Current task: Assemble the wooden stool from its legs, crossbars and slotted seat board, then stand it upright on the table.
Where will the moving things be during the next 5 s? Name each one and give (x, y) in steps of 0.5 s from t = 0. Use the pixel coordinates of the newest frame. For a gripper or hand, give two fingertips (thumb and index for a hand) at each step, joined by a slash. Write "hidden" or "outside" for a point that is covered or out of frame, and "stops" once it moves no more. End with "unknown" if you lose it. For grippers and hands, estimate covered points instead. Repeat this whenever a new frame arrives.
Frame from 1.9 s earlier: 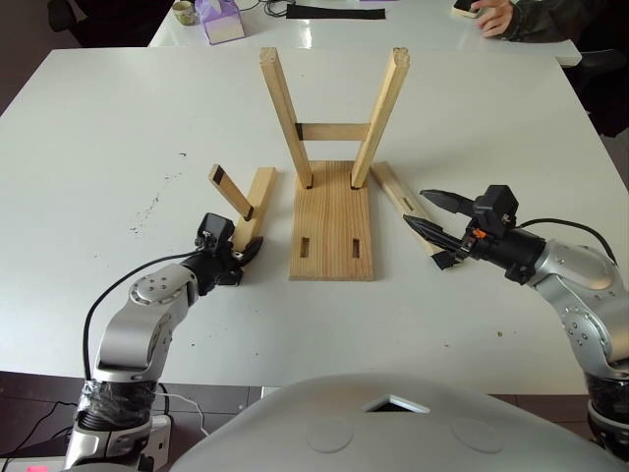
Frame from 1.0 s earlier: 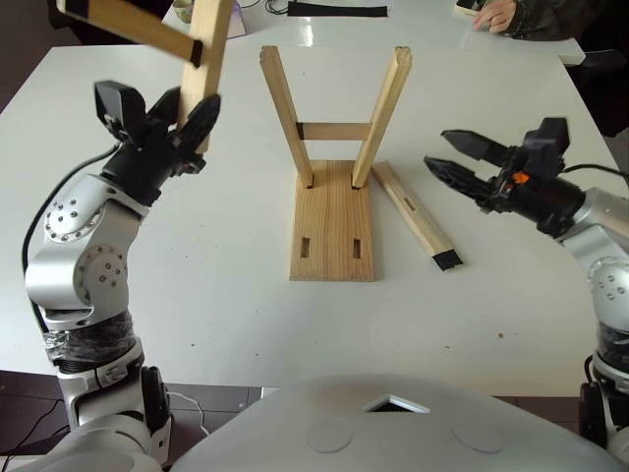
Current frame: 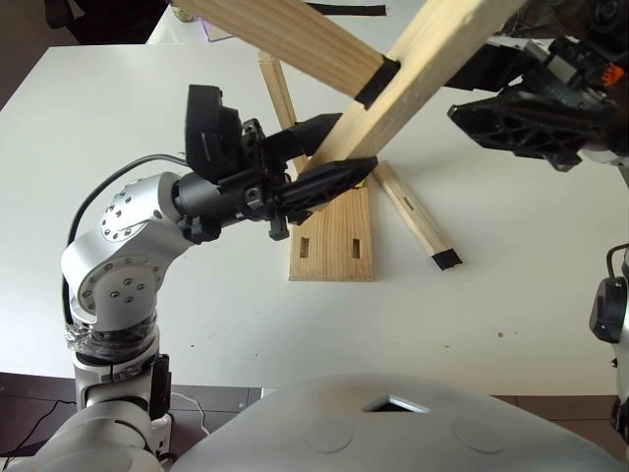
wooden seat board with two legs: (333, 182) (333, 182) (333, 182) (333, 182) (333, 182) (333, 182) (334, 182) (337, 183) (329, 187) (323, 190) (316, 190)
wooden leg with crossbar: (393, 79) (416, 90) (427, 112) (417, 149) (407, 187) (397, 200) (403, 212) (410, 216) (394, 220) (379, 218) (367, 222)
left gripper: (344, 115)/(378, 160) (353, 137)/(383, 182) (341, 153)/(369, 196) (298, 160)/(325, 197) (255, 167)/(281, 197) (243, 176)/(267, 204) (246, 179)/(270, 207) (250, 182)/(273, 210) (254, 183)/(276, 210) (259, 184)/(281, 212) (254, 174)/(277, 201)
right gripper: (432, 75)/(448, 112) (409, 113)/(414, 145) (395, 147)/(394, 175) (395, 174)/(392, 200) (394, 201)/(391, 224) (387, 210)/(382, 232) (389, 218)/(386, 241) (396, 221)/(393, 244) (388, 224)/(385, 246) (378, 223)/(375, 244) (379, 223)/(370, 245)

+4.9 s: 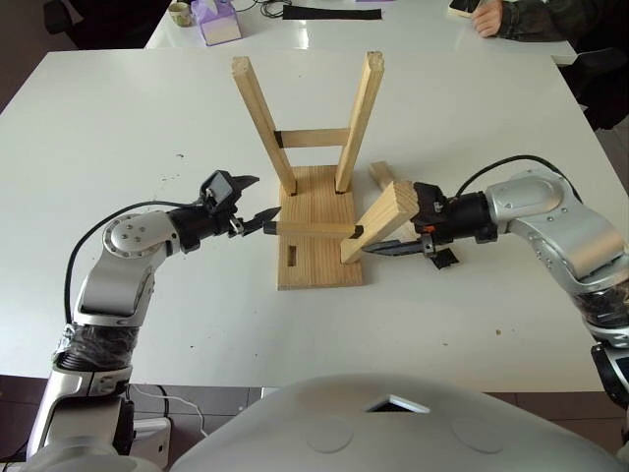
slotted wooden leg: (416, 214) (416, 214) (415, 214) (415, 214) (437, 185) (477, 96) (456, 59) (412, 76) (357, 87) (324, 90) (367, 46)
left gripper: (259, 179)/(281, 207) (230, 153)/(260, 176) (218, 134)/(252, 153) (227, 129)/(261, 148) (218, 103)/(254, 123) (242, 32)/(284, 51) (317, 0)/(360, 33) (364, 0)/(401, 54) (395, 16)/(411, 79) (399, 41)/(406, 110) (312, 9)/(329, 23)
right gripper: (368, 226)/(362, 249) (426, 210)/(405, 232) (449, 207)/(421, 228) (433, 223)/(410, 239) (458, 205)/(436, 217) (501, 120)/(477, 141) (496, 87)/(481, 136) (466, 114)/(460, 174) (448, 141)/(445, 199) (447, 150)/(443, 209) (494, 90)/(502, 136)
human hand: (476, 8)/(471, 17) (478, 7)/(474, 15) (480, 6)/(476, 14) (481, 6)/(477, 14) outside (492, 0)/(489, 6) (487, 1)/(483, 9) (483, 3)/(479, 10) (484, 3)/(480, 11) (484, 1)/(480, 6) outside

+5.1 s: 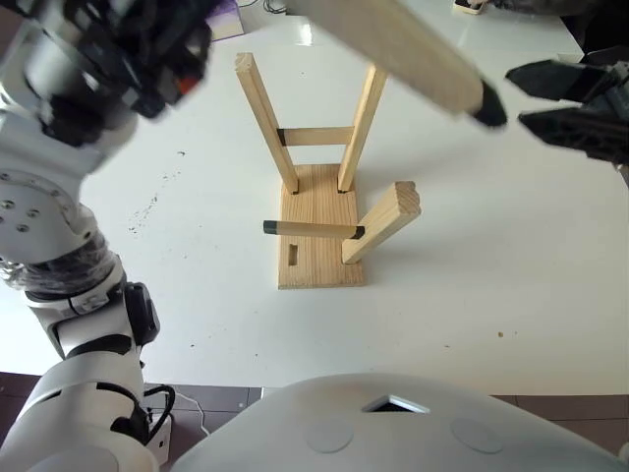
wooden seat board with two legs: (317, 188) (317, 188) (317, 188) (317, 188) (317, 188) (320, 181) (320, 177) (318, 176) (314, 169) (314, 169) (323, 158)
wooden leg with crossbar: (369, 222) (369, 222) (369, 222) (369, 222) (369, 222) (368, 213) (369, 206) (374, 203) (370, 193) (371, 193) (390, 174)
slotted wooden leg: (378, 34) (262, 118) (208, 194) (229, 218) (231, 224) (234, 213) (238, 204) (246, 208) (251, 201) (257, 200) (280, 189)
left gripper: (290, 0)/(310, 0) (246, 93)/(260, 114) (235, 175)/(242, 207) (254, 199)/(259, 231) (259, 208)/(261, 242) (262, 198)/(264, 230) (265, 189)/(266, 221) (271, 193)/(274, 223) (274, 186)/(278, 215) (280, 187)/(283, 214) (300, 174)/(307, 202)
right gripper: (505, 75)/(517, 118) (517, 125)/(515, 155) (520, 155)/(509, 179) (507, 159)/(495, 184) (503, 159)/(490, 185) (497, 159)/(484, 187) (492, 161)/(479, 191) (490, 161)/(478, 193) (481, 172)/(468, 204) (475, 155)/(463, 191) (432, 0)/(400, 23)
human hand: outside outside (473, 18)/(457, 32) (474, 17)/(469, 27) stops

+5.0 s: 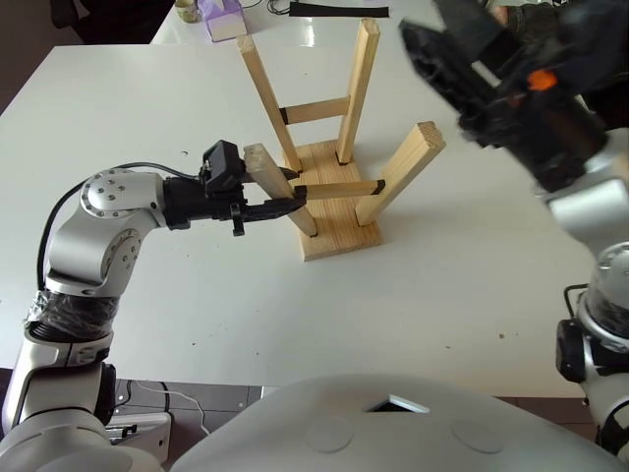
wooden seat board with two legs: (323, 158) (330, 155) (337, 152) (341, 150) (342, 150) (338, 149) (334, 148) (334, 147) (334, 146) (332, 152) (329, 161)
wooden leg with crossbar: (390, 174) (399, 170) (408, 166) (412, 164) (413, 164) (406, 164) (400, 163) (402, 161) (404, 159) (412, 161) (421, 164)
slotted wooden leg: (280, 189) (291, 186) (301, 183) (306, 182) (308, 181) (304, 179) (300, 178) (303, 178) (307, 178) (319, 189) (333, 202)
left gripper: (300, 174)/(307, 202) (310, 171)/(317, 198) (319, 168)/(327, 195) (325, 167)/(332, 194) (327, 167)/(334, 195) (323, 166)/(330, 193) (318, 164)/(325, 192) (321, 167)/(328, 195) (323, 170)/(332, 198) (292, 178)/(304, 202) (253, 186)/(269, 205)
right gripper: (432, 0)/(400, 23) (382, 62)/(360, 77) (333, 124)/(321, 132) (318, 157)/(311, 162) (327, 172)/(321, 176) (386, 139)/(364, 152) (445, 105)/(407, 128) (452, 100)/(414, 130) (460, 94)/(421, 132) (460, 128)/(428, 162) (458, 170)/(434, 198)

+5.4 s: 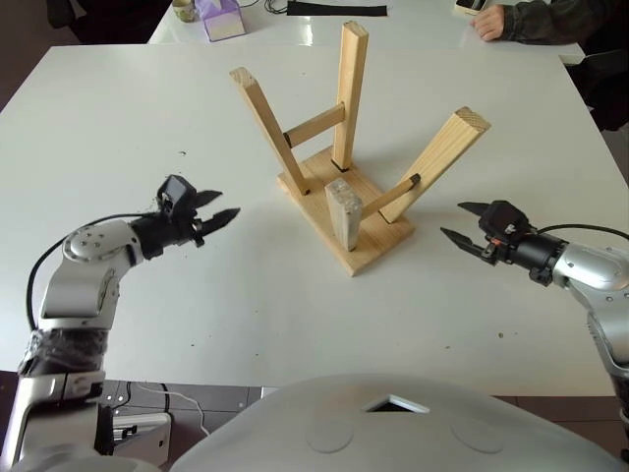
wooden seat board with two legs: (327, 168) (324, 166) (322, 163) (322, 161) (317, 159) (326, 169) (346, 186) (346, 198) (342, 207) (335, 223) (329, 238)
wooden leg with crossbar: (429, 167) (427, 159) (426, 150) (429, 145) (425, 139) (422, 161) (423, 203) (420, 222) (415, 236) (406, 218) (398, 199)
slotted wooden leg: (345, 213) (352, 208) (360, 203) (367, 199) (370, 195) (338, 199) (283, 208) (265, 219) (255, 230) (259, 211) (263, 193)
left gripper: (222, 193)/(241, 208) (246, 197)/(262, 215) (270, 201)/(283, 222) (251, 174)/(266, 194) (251, 155)/(264, 175) (263, 177)/(275, 198) (263, 213)/(275, 235) (258, 230)/(271, 252) (252, 242)/(265, 265) (242, 248)/(254, 274) (232, 255)/(243, 283)
right gripper: (457, 205)/(439, 227) (442, 200)/(427, 223) (428, 196)/(415, 218) (433, 201)/(421, 225) (416, 212)/(404, 236) (408, 219)/(397, 242) (422, 224)/(411, 246) (423, 237)/(412, 260) (422, 252)/(409, 277) (425, 256)/(414, 284) (429, 259)/(419, 290)
human hand: (476, 17)/(471, 24) (474, 16)/(469, 24) (472, 16)/(467, 24) (479, 16)/(470, 26) (483, 22)/(473, 34) (480, 26)/(472, 37) (476, 26)/(471, 34) stops

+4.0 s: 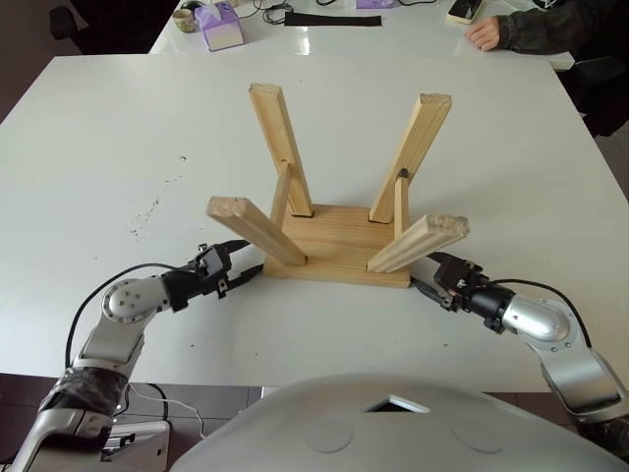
wooden seat board with two legs: (342, 207) (335, 223) (329, 238) (324, 250) (327, 251) (331, 253) (334, 254) (337, 253) (349, 235) (365, 217) (384, 217)
wooden leg with crossbar: (415, 236) (406, 218) (398, 199) (391, 185) (392, 184) (392, 183) (392, 183) (398, 184) (419, 168) (437, 159) (453, 181)
slotted wooden leg: (255, 230) (259, 211) (263, 193) (265, 178) (266, 180) (268, 184) (270, 186) (275, 181) (285, 157) (295, 142) (308, 160)
left gripper: (252, 242)/(265, 265) (242, 248)/(254, 274) (232, 255)/(243, 283) (227, 259)/(237, 291) (242, 257)/(249, 290) (243, 266)/(249, 301) (255, 275)/(262, 304) (263, 275)/(271, 296) (259, 264)/(267, 283) (251, 251)/(257, 272) (238, 246)/(239, 265)
right gripper: (422, 252)/(409, 277) (425, 256)/(414, 284) (429, 259)/(419, 290) (430, 262)/(420, 295) (422, 258)/(409, 292) (418, 266)/(403, 300) (412, 272)/(396, 301) (409, 275)/(396, 296) (425, 274)/(414, 293) (456, 274)/(443, 295) (506, 279)/(494, 298)
human hand: (472, 27)/(465, 35) (472, 27)/(466, 35) (473, 27)/(467, 35) (474, 26)/(468, 34) (474, 25)/(468, 34) (474, 25)/(468, 33) (474, 25)/(469, 33) (475, 24)/(470, 32) (477, 21)/(471, 29) stops

